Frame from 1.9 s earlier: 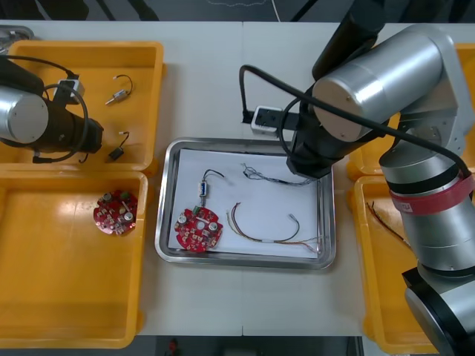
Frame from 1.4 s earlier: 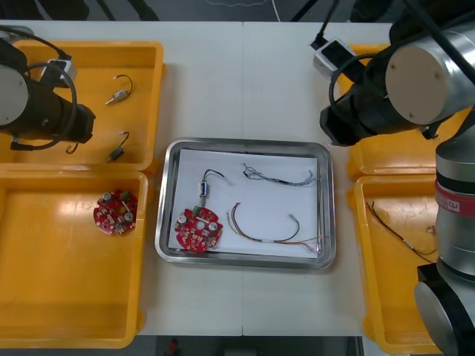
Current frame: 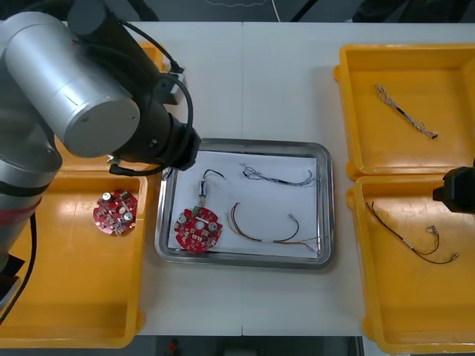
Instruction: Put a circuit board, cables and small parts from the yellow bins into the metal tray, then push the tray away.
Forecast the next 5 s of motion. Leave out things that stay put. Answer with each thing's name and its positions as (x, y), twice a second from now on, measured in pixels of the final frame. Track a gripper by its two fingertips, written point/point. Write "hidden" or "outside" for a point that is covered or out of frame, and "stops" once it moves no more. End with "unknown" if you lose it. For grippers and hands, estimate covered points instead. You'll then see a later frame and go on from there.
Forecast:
small silver solenoid with black wire: (170, 160) (209, 183) (215, 183) stops
robot's left gripper: (181, 156)/(172, 155) (218, 178)/(210, 175) (224, 177)/(216, 176) (224, 184)/(217, 182) (231, 186)/(210, 180) (227, 180)/(204, 175) (210, 167)/(186, 163) (167, 148)/(142, 148) (113, 151)/(87, 153) (66, 159)/(39, 162) (36, 188)/(7, 190)
robot's right gripper: (434, 196)/(463, 200) (448, 213)/outside (447, 214)/outside (447, 215)/outside (446, 215)/outside (444, 215)/(472, 219) (439, 216)/(467, 217) (401, 198)/(426, 193) (316, 213)/(333, 195) (262, 252)/(273, 225) (245, 265)/(246, 238)

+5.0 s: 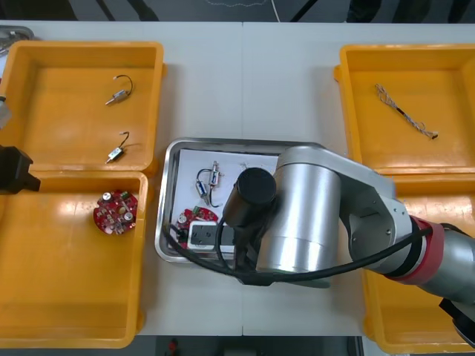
small silver solenoid with black wire: (214, 180) (214, 180) (212, 173) (210, 165) (208, 154) (212, 129) (215, 103) (217, 82) (220, 66) (220, 58) (220, 58)
small blue and silver solenoid: (202, 187) (202, 187) (200, 180) (198, 173) (197, 162) (201, 135) (205, 109) (207, 87) (210, 70) (211, 63) hidden
metal tray lined with white paper: (246, 202) (246, 202) (244, 193) (243, 184) (242, 172) (244, 145) (245, 119) (245, 97) (246, 80) (249, 72) (249, 72)
round red circuit board: (198, 229) (198, 229) (197, 221) (196, 214) (196, 202) (199, 173) (201, 144) (202, 120) (205, 103) (207, 96) (207, 96)
grey twisted cable: (278, 178) (278, 178) (275, 169) (272, 161) (271, 149) (273, 125) (275, 100) (277, 81) (277, 67) (278, 58) hidden
multicoloured branched cable: hidden (269, 231) (268, 222) (266, 213) (265, 200) (266, 173) (268, 146) (267, 123) (268, 107) (270, 99) (270, 99)
robot's left gripper: (36, 188)/(7, 190) (37, 205)/(9, 207) (41, 196)/(14, 198) (40, 191)/(12, 193) stops
robot's right gripper: (245, 265)/(246, 238) (242, 281)/(241, 254) (243, 272)/(243, 253) (244, 259)/(244, 252) (243, 231)/(243, 224) (250, 200)/(250, 194) (245, 171)/(245, 165) (243, 143)/(244, 138) (243, 128)/(244, 123) (245, 124)/(246, 110) (244, 132)/(248, 109)

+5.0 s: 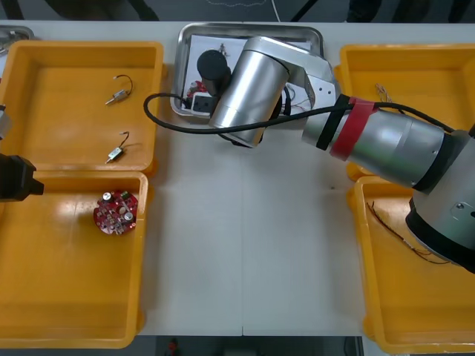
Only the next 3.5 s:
robot's right gripper: (244, 132)/(248, 109) (262, 162)/(271, 138) (311, 154)/(330, 133) (385, 174)/(411, 163) (441, 196)/(470, 191) (458, 201)/outside (454, 201)/outside (454, 201)/outside

